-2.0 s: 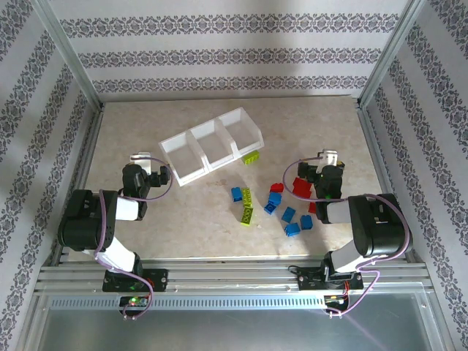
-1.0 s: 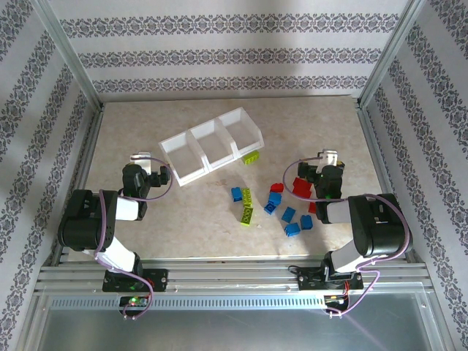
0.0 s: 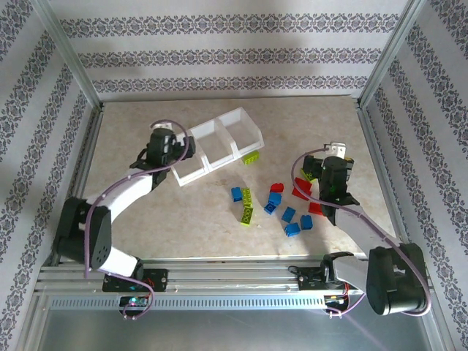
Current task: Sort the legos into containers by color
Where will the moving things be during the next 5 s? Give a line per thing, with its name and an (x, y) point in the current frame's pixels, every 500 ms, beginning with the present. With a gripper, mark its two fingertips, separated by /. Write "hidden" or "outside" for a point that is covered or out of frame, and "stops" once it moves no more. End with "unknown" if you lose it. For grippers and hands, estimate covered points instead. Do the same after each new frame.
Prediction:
white three-compartment tray: (211, 146) (214, 146) (219, 147) (225, 148) (230, 145) (235, 141) (240, 141) (245, 141) (251, 141) stops
lime green lego brick: (251, 157) (253, 161) (255, 165) (257, 170) stops
lime green lego brick: (309, 175) hidden hidden hidden hidden (309, 175) (309, 174) (309, 174) (309, 173) (312, 165) (294, 146)
robot's left gripper: (163, 145)/(188, 141) (190, 150)/(206, 149) (204, 153)/(214, 153) (206, 161)/(214, 160) (209, 155)/(216, 154) (217, 153)/(227, 150) (222, 152)/(231, 150) (229, 155)/(240, 153) (232, 151)/(244, 150) (227, 145)/(251, 142) (207, 148)/(232, 146)
robot's right gripper: (313, 154)/(340, 158) (313, 161)/(339, 165) (314, 166)/(338, 170) (312, 167)/(334, 172) (311, 169)/(330, 173) (304, 165)/(321, 169) (301, 167)/(316, 170) (302, 170)/(317, 172) (305, 172)/(312, 173) (308, 159)/(314, 160) (289, 140)/(295, 140)

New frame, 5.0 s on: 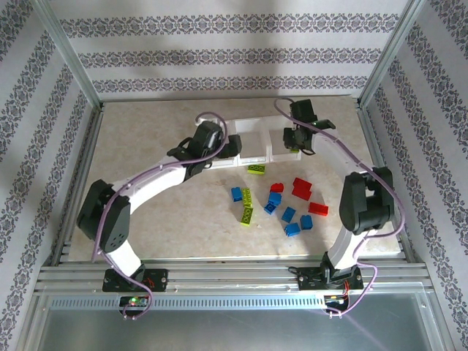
lime green lego brick: (294, 146) (287, 146) (280, 146) stops
robot's left gripper: (211, 144)/(236, 141) (183, 168)/(209, 167) (173, 182)/(198, 180) (190, 190)/(215, 193) (212, 190)/(234, 194) (224, 187)/(243, 191) (226, 190)/(238, 192) (222, 193)/(233, 195) (223, 191)/(230, 192) (215, 153)/(222, 154) (219, 147)/(226, 147)
robot's right gripper: (291, 141)/(297, 141) (283, 137)/(290, 137) (280, 137)/(290, 138) (285, 141)/(301, 143) (300, 165)/(327, 172) (307, 175)/(334, 185) (309, 175)/(335, 186) (310, 180)/(336, 191) stops

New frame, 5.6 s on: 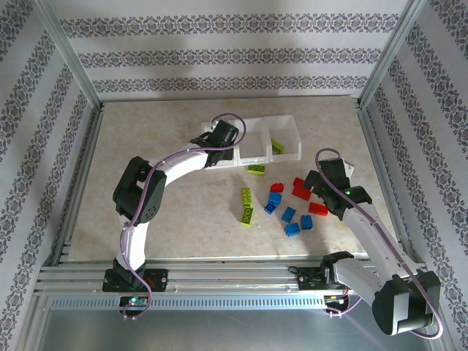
blue lego brick: (270, 208) (270, 208) (270, 208) hidden hidden hidden hidden hidden hidden (211, 154) (211, 154)
robot's left gripper: (214, 147)/(226, 148) (214, 155)/(229, 157) (250, 186)/(267, 194) (260, 205)/(273, 214) (264, 204)/(275, 211) (262, 207)/(268, 211) (255, 198)/(261, 202) (220, 164)/(227, 166) (217, 144)/(224, 145) (213, 144)/(222, 145) (210, 143)/(223, 144)
robot's right gripper: (313, 180)/(339, 193) (314, 181)/(339, 194) (315, 181)/(340, 195) (316, 182)/(341, 195) (317, 183)/(342, 197) (323, 192)/(346, 209) (315, 199)/(338, 216) (312, 203)/(335, 218) (311, 203)/(334, 218) (309, 203)/(332, 217) (308, 204)/(330, 218)

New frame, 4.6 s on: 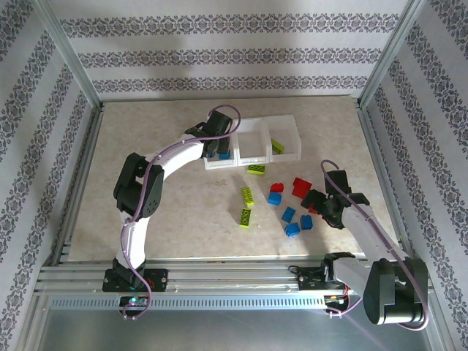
long red lego brick: (318, 208) (318, 208) (318, 208) (316, 208) (314, 207) hidden hidden hidden (249, 144) stops
robot's left gripper: (212, 144)/(223, 145) (207, 141)/(220, 143) (186, 146)/(212, 146) (170, 148)/(196, 145) (169, 148)/(195, 144) (167, 151)/(193, 147) (165, 152)/(191, 147) (161, 152)/(188, 147) (161, 153)/(187, 148) (163, 154)/(189, 149) (186, 163)/(211, 162)
robot's right gripper: (309, 204)/(331, 218) (307, 205)/(330, 219) (307, 203)/(329, 215) (305, 205)/(326, 215) (305, 206)/(323, 213) (300, 197)/(316, 202) (272, 160)/(288, 162) (252, 145)/(267, 142) (244, 144)/(264, 139) (246, 141)/(267, 137) (264, 154)/(289, 152)

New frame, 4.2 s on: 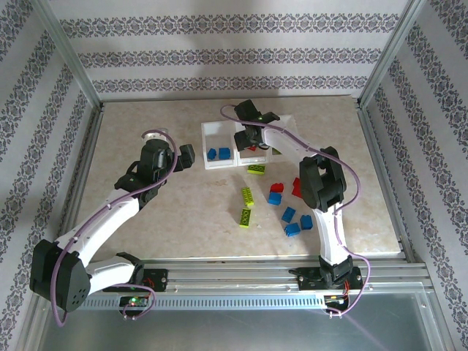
robot's left gripper: (161, 153)/(187, 148) (167, 155)/(193, 151) (208, 169)/(233, 171) (248, 184)/(270, 192) (263, 191)/(280, 200) (265, 191)/(281, 200) (265, 195)/(277, 202) (262, 196)/(270, 201) (226, 163)/(236, 165) (214, 141)/(224, 143) (213, 137)/(223, 139)
robot's right gripper: (244, 144)/(264, 139) (251, 141)/(273, 137) (275, 159)/(302, 160) (301, 169)/(327, 179) (310, 173)/(334, 185) (312, 174)/(336, 186) (311, 174)/(336, 186) (310, 174)/(335, 186) (304, 174)/(328, 187) (291, 178)/(316, 188) (286, 180)/(311, 188)

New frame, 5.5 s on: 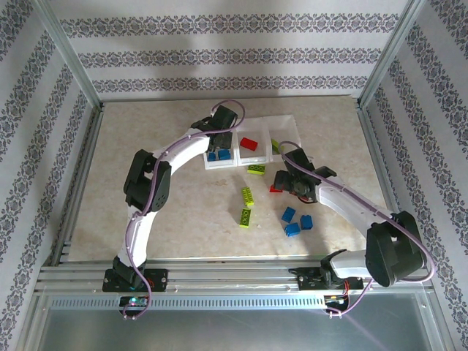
small rounded red lego brick: (276, 188) (276, 188) (276, 188) (276, 188) (276, 188) hidden hidden (252, 151) stops
robot's left gripper: (210, 139)/(224, 140) (199, 136)/(224, 139) (186, 147)/(213, 148) (175, 161)/(200, 159) (171, 163)/(196, 158) (171, 163)/(196, 158) (171, 164)/(196, 159) (169, 164)/(193, 158) (170, 165)/(194, 159) (187, 167)/(211, 165) (242, 185)/(261, 197)
robot's right gripper: (281, 183)/(305, 189) (273, 182)/(297, 187) (264, 186)/(287, 189) (264, 189)/(284, 190) (265, 189)/(282, 190) (267, 188)/(278, 189) (253, 152)/(264, 152) (245, 144)/(259, 144) (245, 143)/(261, 142) (260, 147)/(281, 149) (287, 166)/(313, 174)

